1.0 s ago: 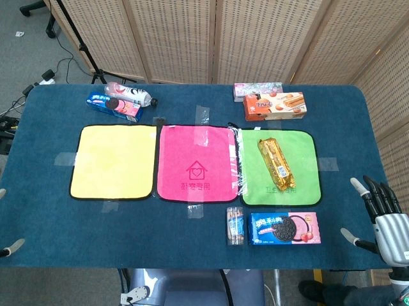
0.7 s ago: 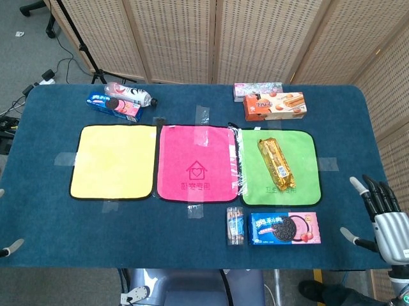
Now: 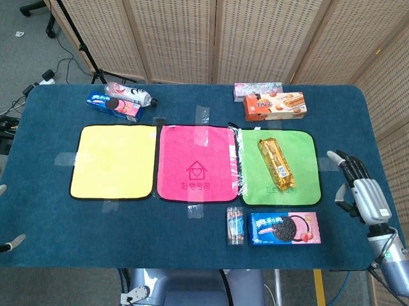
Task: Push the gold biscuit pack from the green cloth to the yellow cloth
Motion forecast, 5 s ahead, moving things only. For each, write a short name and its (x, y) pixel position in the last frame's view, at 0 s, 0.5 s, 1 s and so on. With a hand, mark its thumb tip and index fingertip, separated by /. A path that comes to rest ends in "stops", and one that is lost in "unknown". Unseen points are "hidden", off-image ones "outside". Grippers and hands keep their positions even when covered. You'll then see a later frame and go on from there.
gold biscuit pack: (277, 164) (277, 164) (277, 164) (268, 164) (247, 163) (232, 160) (227, 157) (226, 157) (226, 157) (218, 160) (187, 172)
right hand: (345, 184)/(328, 152) (334, 164)/(316, 144) (314, 170)/(298, 154) (294, 171)/(278, 157) (267, 173)/(250, 160) (246, 172)/(229, 160) (225, 175)/(208, 163) (237, 164)/(220, 150) (273, 150)/(259, 135) (254, 162)/(241, 149) (221, 169)/(208, 156)

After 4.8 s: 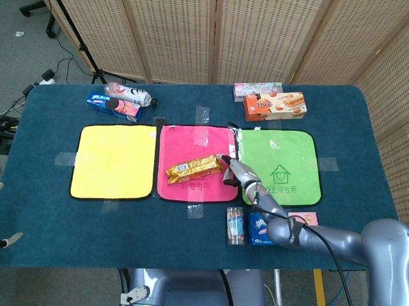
gold biscuit pack: (195, 169) (174, 177) (174, 177) (174, 177) (174, 177) (174, 177) (174, 177) (174, 177) (165, 180) (147, 184) (118, 177)
left hand: (22, 233)/(3, 184) (20, 232)/(0, 183) (37, 221)/(29, 171) (90, 212)/(105, 167) (139, 207)/(170, 179) (171, 195)/(201, 173) (184, 189)/(214, 173) (184, 189)/(212, 177) (171, 189)/(197, 177) (149, 189)/(170, 174) (121, 182)/(139, 166)
right hand: (229, 168)/(216, 156) (210, 170)/(195, 156) (247, 169)/(236, 136) (334, 201)/(344, 156) (353, 205)/(373, 157) (358, 203)/(379, 155) (362, 201)/(384, 153) stops

